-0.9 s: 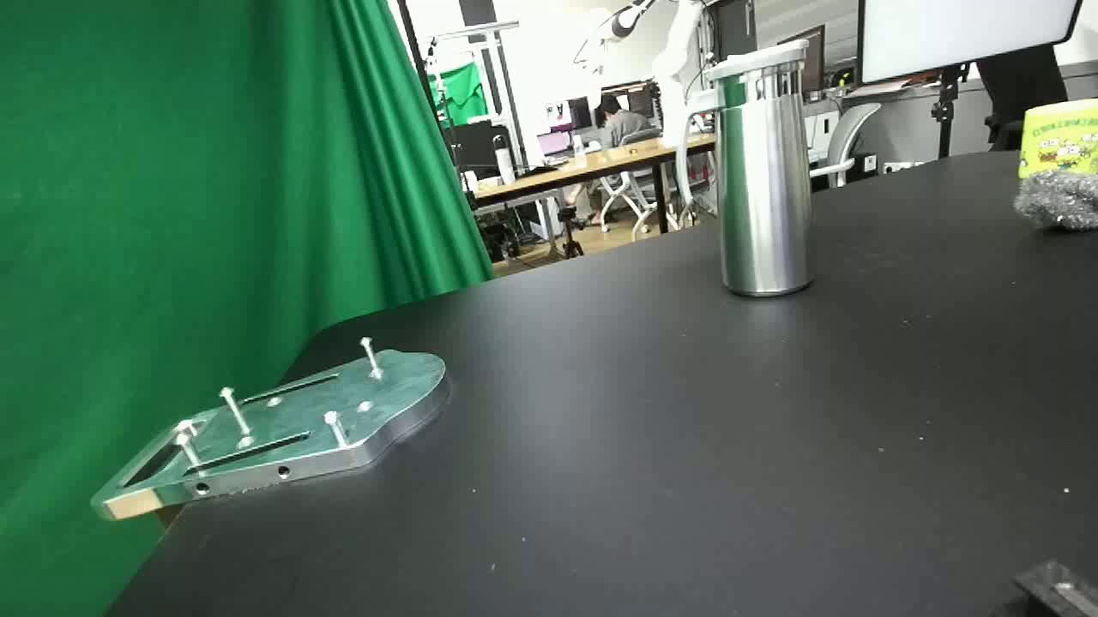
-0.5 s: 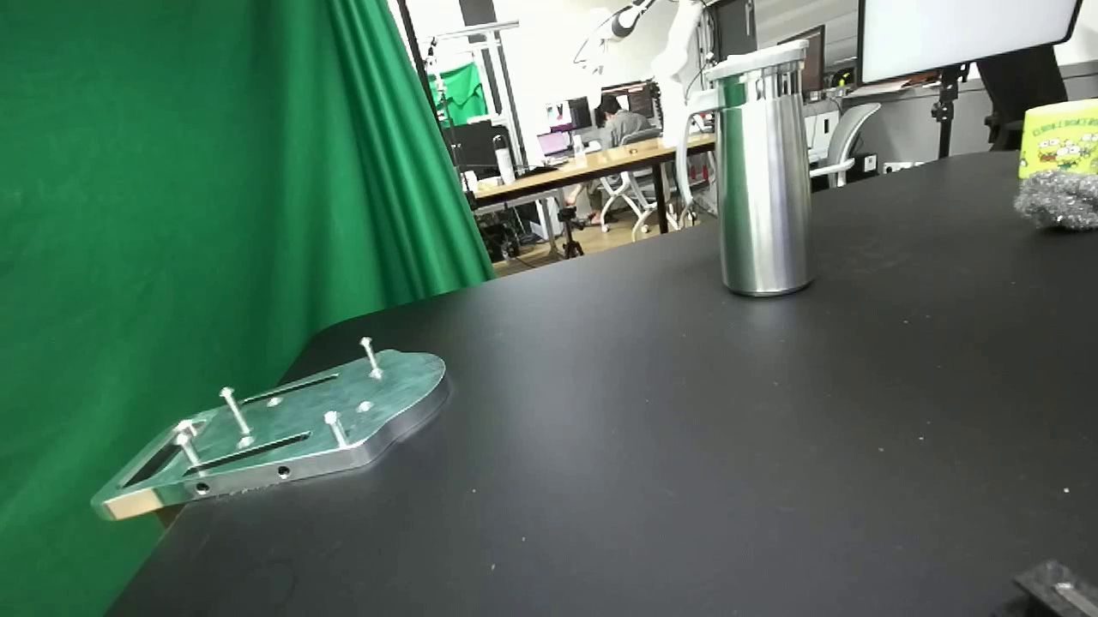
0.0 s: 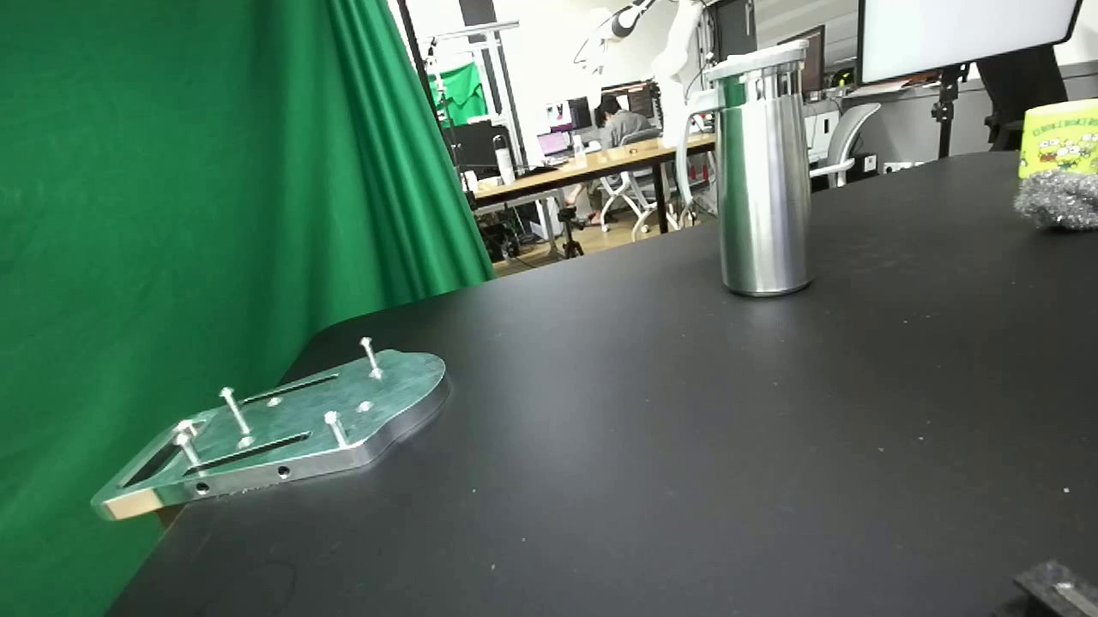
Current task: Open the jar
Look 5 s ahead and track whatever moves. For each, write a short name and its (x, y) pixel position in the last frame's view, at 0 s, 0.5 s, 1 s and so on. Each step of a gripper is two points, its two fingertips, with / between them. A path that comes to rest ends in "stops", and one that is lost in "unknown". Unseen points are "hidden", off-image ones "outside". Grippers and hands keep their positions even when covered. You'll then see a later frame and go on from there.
black robot gripper: outside outside outside (738, 31)/(731, 33) (742, 40)/(735, 42) (746, 51)/(739, 53) (746, 51)/(739, 52) (746, 47)/(739, 48) (746, 52)/(739, 53) stops

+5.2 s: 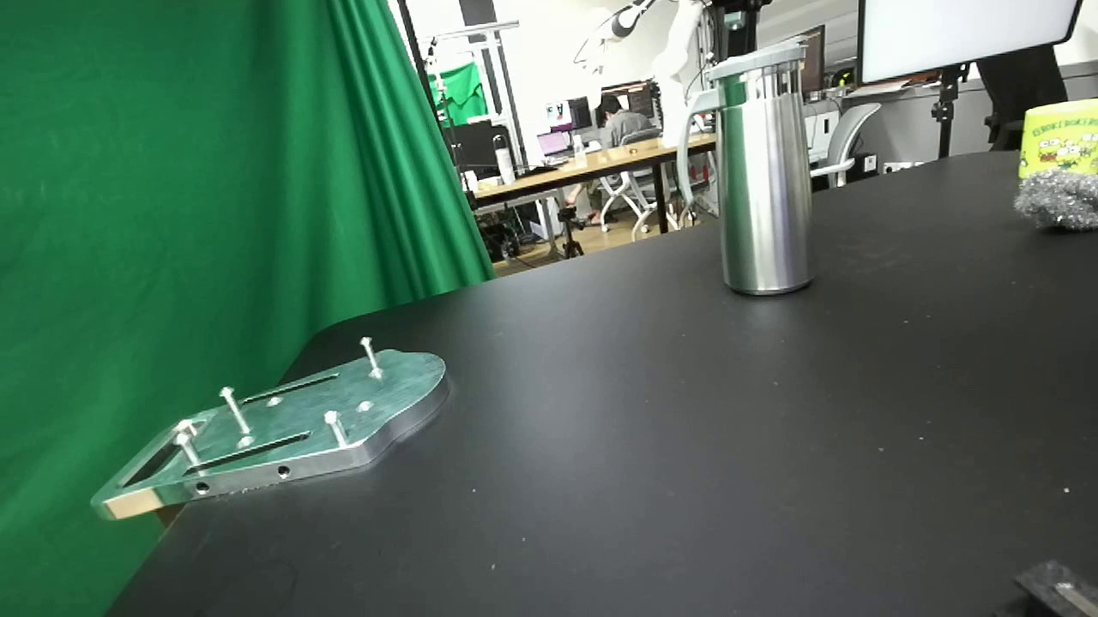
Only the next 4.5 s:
stainless steel jug: (760, 168) (765, 168) (783, 162) (781, 164) (765, 170) stops
grey flip lid: (765, 50) (776, 45) (810, 33) (803, 33) (770, 41) stops
black robot gripper: (746, 57)/(739, 58) (754, 55)/(748, 57) (786, 44)/(780, 46) (780, 47)/(773, 48) (746, 60)/(739, 62) (746, 57)/(739, 58) (736, 34)/(729, 36) outside outside outside

